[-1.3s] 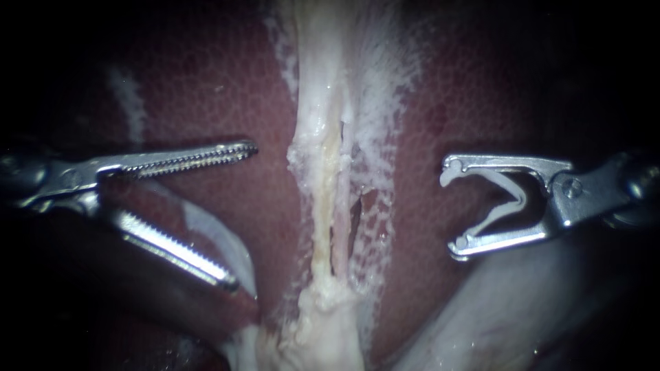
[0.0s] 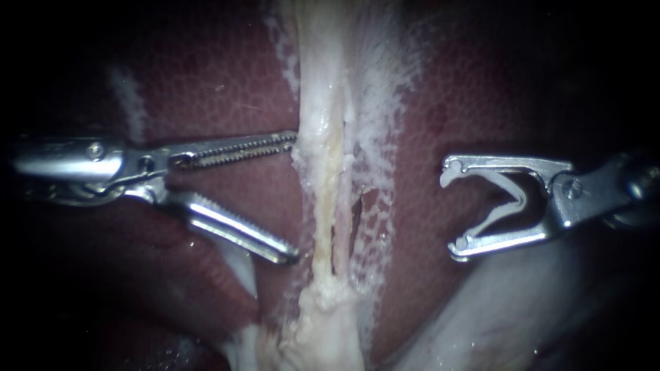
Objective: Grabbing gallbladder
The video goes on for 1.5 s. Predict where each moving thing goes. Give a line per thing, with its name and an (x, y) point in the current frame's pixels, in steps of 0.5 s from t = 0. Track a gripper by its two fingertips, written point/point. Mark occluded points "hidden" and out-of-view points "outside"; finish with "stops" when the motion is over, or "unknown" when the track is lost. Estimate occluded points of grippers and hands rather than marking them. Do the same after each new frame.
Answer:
left gripper: (299, 138)/(297, 257) (315, 150)/(322, 253) (315, 144)/(331, 183) (321, 158)/(329, 170)

